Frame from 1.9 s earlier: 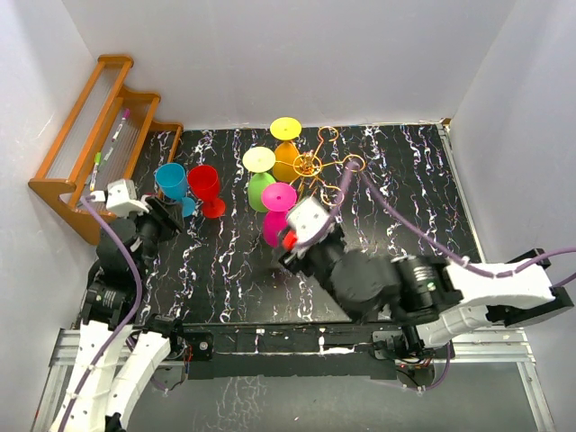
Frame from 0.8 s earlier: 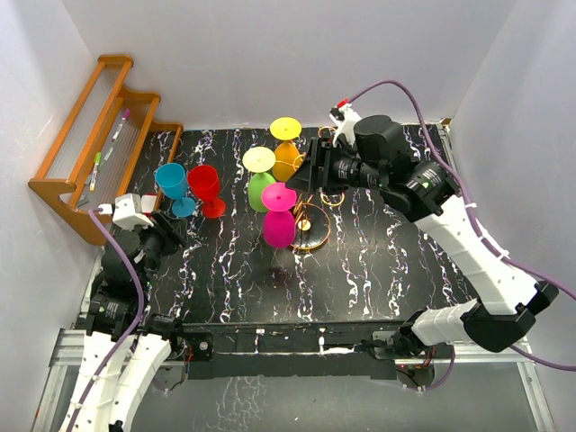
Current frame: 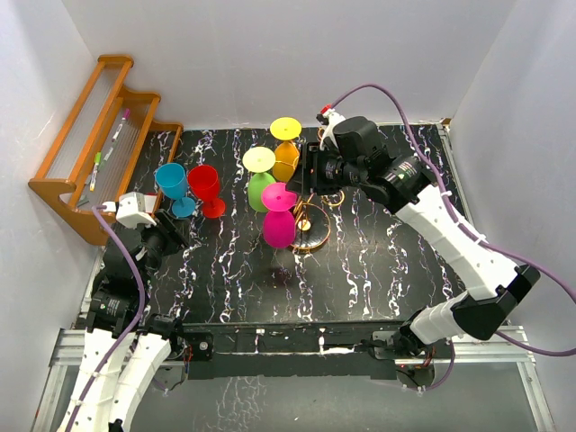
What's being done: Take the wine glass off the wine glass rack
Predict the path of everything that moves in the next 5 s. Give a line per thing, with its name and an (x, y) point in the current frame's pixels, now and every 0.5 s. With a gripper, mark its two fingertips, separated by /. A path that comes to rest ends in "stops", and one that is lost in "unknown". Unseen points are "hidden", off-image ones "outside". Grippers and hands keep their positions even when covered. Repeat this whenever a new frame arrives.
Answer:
pink wine glass: (279, 216) (279, 216) (277, 217) (275, 208) (273, 201) (273, 202) (273, 201) (274, 200) (274, 200) (272, 199) (270, 197)
green wine glass: (261, 180) (261, 180) (260, 181) (262, 176) (264, 172) stops
robot's left gripper: (172, 222)/(187, 219) (173, 223)/(188, 219) (176, 223)/(190, 219) (177, 223)/(191, 219) (194, 216)/(214, 210) (229, 189)/(237, 182) (246, 197)/(250, 192) (253, 197)/(257, 194) (246, 195)/(252, 194) (253, 195)/(259, 193) (263, 193)/(264, 193)
robot's right gripper: (287, 186)/(302, 185) (285, 191)/(299, 190) (285, 194)/(291, 193) (285, 191)/(287, 191) (284, 189)/(285, 189) stops

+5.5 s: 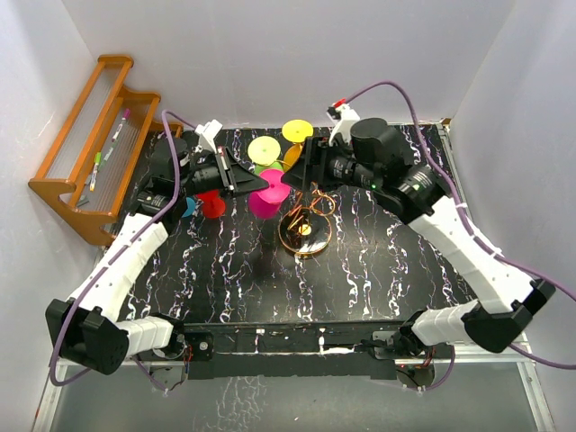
pink wine glass: (268, 195) (264, 192) (257, 188) (251, 186) (241, 195) (224, 214) (221, 224) stops
robot's left gripper: (268, 184)/(268, 183) (273, 175)/(273, 174) (263, 170)/(263, 170) (253, 175)/(254, 174) (242, 185)/(243, 185) (223, 213)/(223, 213) (219, 226)/(219, 227) (217, 234)/(218, 234) (213, 241)/(215, 243) (210, 245)/(215, 247) (210, 246)/(215, 249)
robot's right gripper: (282, 177)/(303, 175) (296, 166)/(317, 162) (296, 167)/(317, 163) (296, 168)/(316, 164) (284, 183)/(300, 176) (254, 238)/(259, 226) (235, 249)/(239, 236) (221, 248)/(223, 243) (219, 258)/(220, 256) stops

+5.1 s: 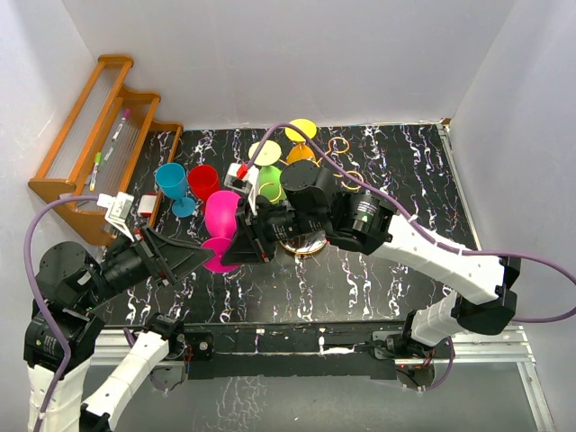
pink wine glass: (221, 228) (226, 225) (246, 243) (248, 257) (247, 261) (246, 264) (236, 271) (219, 261) (202, 238) (182, 221) (163, 216)
robot's left gripper: (210, 247)/(214, 249) (209, 247)/(215, 250) (181, 241)/(191, 239) (199, 249)/(212, 242) (205, 257)/(217, 252) (209, 259)/(222, 254) (215, 259)/(225, 255) (202, 256)/(204, 256) (173, 235)/(175, 234) (152, 210)/(153, 209) (138, 220)/(140, 219)
robot's right gripper: (221, 259)/(221, 257) (221, 257)/(222, 255) (254, 287)/(254, 284) (269, 302)/(268, 300) (266, 286)/(266, 285) (263, 283)/(262, 282) (258, 283)/(257, 282) (265, 285)/(256, 276) (277, 286)/(271, 270) (271, 282)/(279, 257) (263, 256)/(286, 229)

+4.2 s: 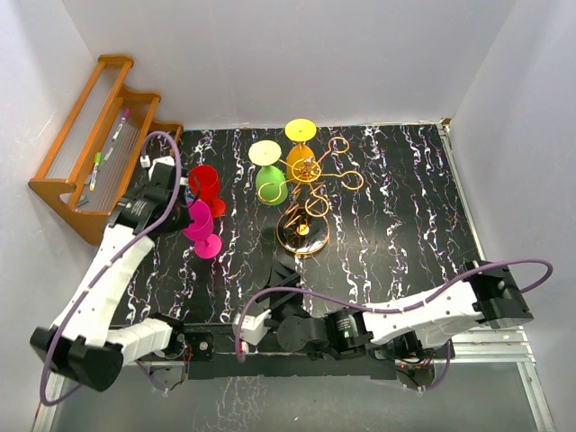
pink wine glass: (201, 229) (169, 217) (162, 217) stops
green wine glass: (268, 174) (268, 174) (268, 174) (268, 174) (268, 174) (268, 174) (268, 174) (267, 174) (262, 176) (256, 178) (256, 180)
robot's left gripper: (177, 222)/(178, 221) (140, 210)/(141, 209) (137, 219)/(140, 217) (129, 214)/(143, 205) (143, 202)/(160, 192) (177, 182)/(188, 173) (192, 171)/(200, 163) (202, 176)/(211, 169) (202, 181)/(212, 173) (204, 183)/(214, 176) (206, 184)/(216, 176)
robot's right gripper: (272, 283)/(271, 262) (271, 277)/(285, 250) (258, 250)/(284, 223) (252, 257)/(275, 228) (246, 134)/(267, 124) (268, 133)/(279, 133) (274, 143)/(285, 142) (272, 149)/(283, 148) (261, 157)/(270, 155) (259, 156)/(268, 155) (255, 146)/(263, 145)

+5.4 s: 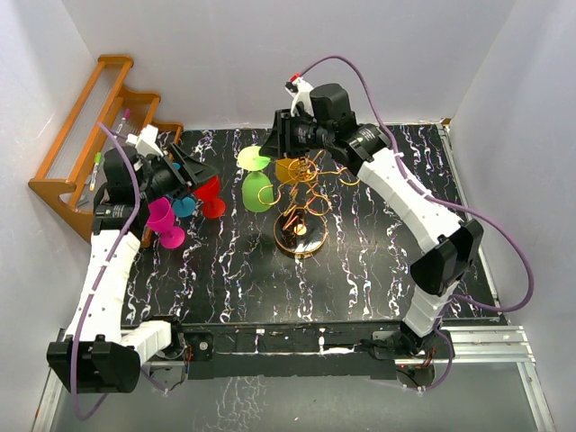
green wine glass: (256, 180) (256, 180) (253, 176) (248, 171) (250, 168) (259, 164) (269, 165) (262, 156) (233, 142) (221, 154) (228, 199)
robot's left gripper: (208, 178)/(217, 170) (232, 158)/(239, 148) (247, 166)/(252, 161) (249, 161)/(250, 160) (252, 153)/(252, 152) (263, 152)/(264, 151) (275, 155)/(275, 154) (271, 145)/(271, 144) (248, 136)/(249, 135) (228, 158)/(229, 158) (230, 212)/(231, 212)
robot's right gripper: (261, 151)/(269, 150) (296, 127)/(307, 125) (316, 134)/(327, 132) (320, 135)/(331, 132) (320, 135)/(331, 132) (320, 136)/(331, 133) (320, 138)/(331, 136) (322, 138)/(333, 136) (317, 145)/(327, 141) (299, 184)/(305, 176) (290, 219)/(294, 205)

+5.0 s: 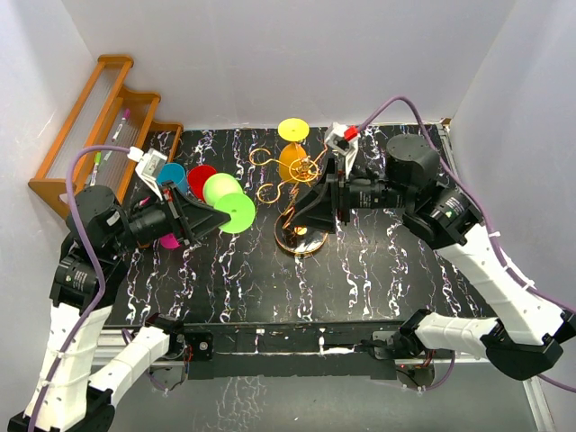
green wine glass: (229, 203) (231, 213) (230, 216) (230, 217) (228, 214) (242, 242) (254, 265) (253, 264) (243, 271) (235, 269) (227, 267)
robot's left gripper: (230, 213)/(231, 214) (231, 225)/(231, 226) (230, 228)/(231, 229) (230, 231)/(231, 232) (220, 225)/(225, 229) (201, 226)/(209, 225) (203, 246)/(214, 242) (209, 257)/(220, 253) (210, 260)/(221, 255) (211, 264)/(220, 261) (204, 262)/(206, 261)
robot's right gripper: (289, 220)/(292, 207) (268, 227)/(273, 211) (252, 243)/(255, 228) (231, 241)/(234, 228) (228, 246)/(229, 244) (251, 304)/(251, 301) (273, 294)/(272, 292) (270, 285)/(269, 284) (264, 286)/(264, 285) (260, 288)/(259, 287) (260, 289)/(255, 282)

